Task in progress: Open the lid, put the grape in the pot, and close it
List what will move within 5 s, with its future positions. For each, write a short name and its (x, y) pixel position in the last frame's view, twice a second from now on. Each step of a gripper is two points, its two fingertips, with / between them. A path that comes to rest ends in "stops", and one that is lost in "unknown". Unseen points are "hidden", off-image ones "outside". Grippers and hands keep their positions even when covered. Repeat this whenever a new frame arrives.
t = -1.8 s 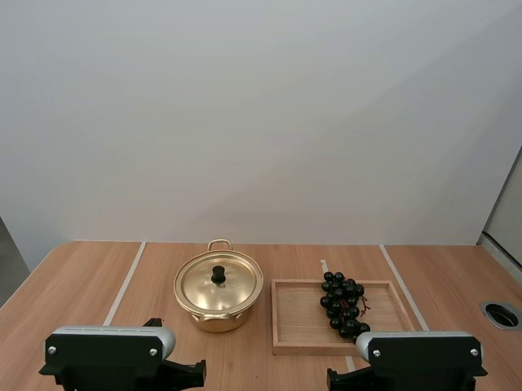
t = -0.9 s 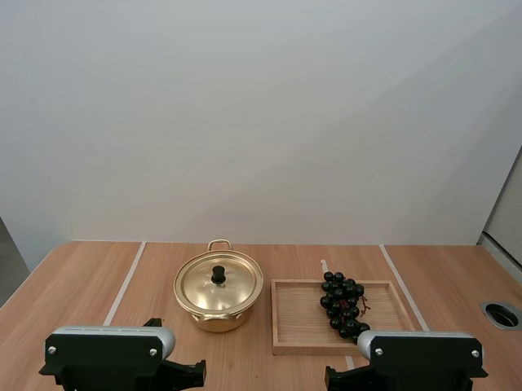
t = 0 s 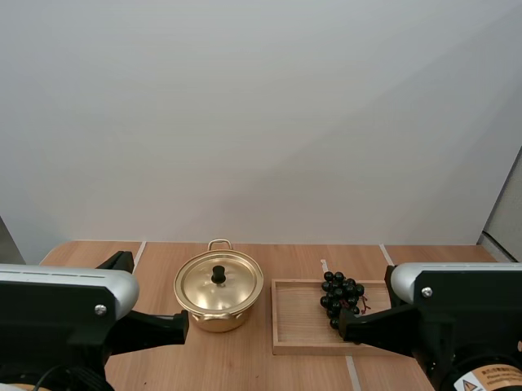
gold pot lid with black knob: (219, 283) (219, 283) (219, 283) (219, 283) (218, 283) (217, 283) (215, 251) (211, 203) (204, 184) (205, 192) (205, 193)
robot's left gripper: (129, 264)/(129, 264) (106, 273)/(165, 279) (168, 246)/(209, 272) (198, 246)/(227, 265) (210, 254)/(235, 272) (213, 263)/(230, 275) (217, 258)/(227, 264) (209, 184)/(221, 193) (200, 163)/(215, 175) (201, 172)/(215, 183) (201, 173)/(216, 183)
robot's right gripper: (388, 274)/(388, 274) (351, 285)/(406, 284) (340, 296)/(390, 297) (340, 293)/(390, 294) (340, 292)/(390, 293) (340, 292)/(390, 293) (340, 294)/(389, 295) (337, 267)/(382, 265) (327, 275)/(365, 274) (322, 287)/(356, 287) (322, 288)/(356, 287)

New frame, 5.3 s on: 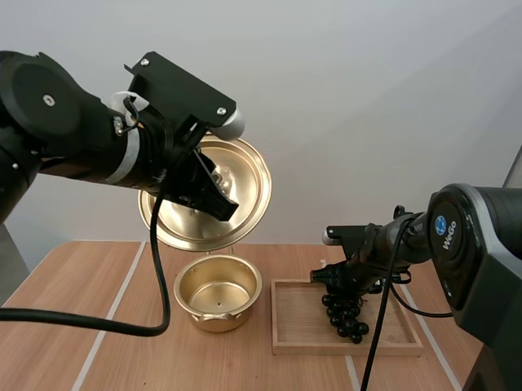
gold pot lid with black knob: (205, 193) (204, 184) (198, 132) (176, 57) (158, 31) (153, 29) (152, 32) (147, 35) (137, 37) stops
bunch of dark grapes: (344, 306) (343, 300) (324, 276) (258, 255) (231, 265) (221, 273) (216, 280) (211, 285) (211, 285) (213, 286) (219, 289)
robot's left gripper: (201, 173)/(216, 183) (201, 171)/(215, 182) (192, 107)/(210, 118) (161, 27)/(185, 44) outside outside/(164, 8) outside/(162, 9) outside/(157, 10) outside/(146, 12) outside/(147, 17) outside/(147, 17)
robot's right gripper: (325, 289)/(352, 288) (330, 283)/(347, 283) (319, 250)/(332, 249) (245, 225)/(257, 221) (216, 241)/(227, 236) (210, 259)/(233, 249) (207, 248)/(235, 235) (214, 233)/(214, 233) (191, 247)/(191, 247) (193, 255)/(193, 255) (220, 265)/(220, 265)

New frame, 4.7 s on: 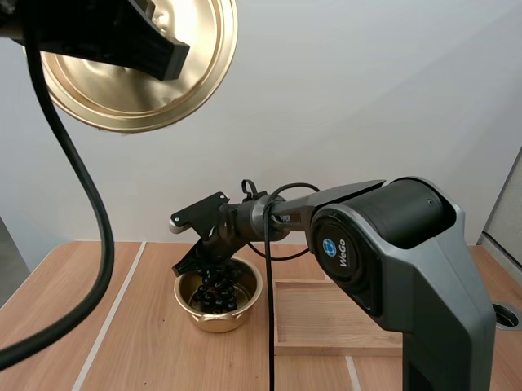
gold pot lid with black knob: (137, 41) (137, 40) (137, 39) (137, 37) (136, 37) (136, 36) (122, 29) (153, 125) (196, 248) (206, 264) (214, 272)
robot's left gripper: outside/(147, 17) outside/(147, 17) outside/(147, 17) outside/(146, 12) outside/(146, 13) outside/(146, 13) outside/(138, 2) (154, 115)/(172, 128) (196, 228)/(207, 239) (209, 249)/(218, 258) (216, 257)/(224, 265)
robot's right gripper: (201, 260)/(201, 260) (225, 275)/(225, 275) (222, 263)/(222, 263) (222, 261)/(222, 261) (212, 276)/(212, 276) (217, 266)/(217, 266) (234, 259)/(234, 259) (298, 270)/(298, 270) (324, 277)/(324, 277) (328, 276)/(328, 276) (330, 275)/(330, 275)

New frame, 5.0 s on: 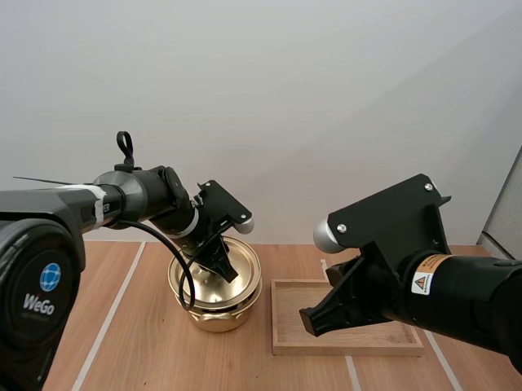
robot's left gripper: (216, 257)/(224, 265) (218, 259)/(226, 267) (220, 266)/(227, 274) (217, 264)/(237, 284) (213, 232)/(235, 255) (210, 218)/(210, 218) (183, 242)/(183, 242) (154, 245)/(154, 245) (155, 291)/(155, 291) (160, 311)/(160, 311) (155, 326)/(155, 326)
robot's right gripper: (330, 275)/(330, 275) (330, 275)/(330, 275) (330, 275)/(330, 275) (330, 275)/(330, 275) (334, 274)/(334, 274) (349, 267)/(349, 267) (378, 245)/(378, 245) (379, 263)/(379, 263) (361, 308)/(361, 308) (360, 332)/(360, 332) (361, 340)/(361, 340)

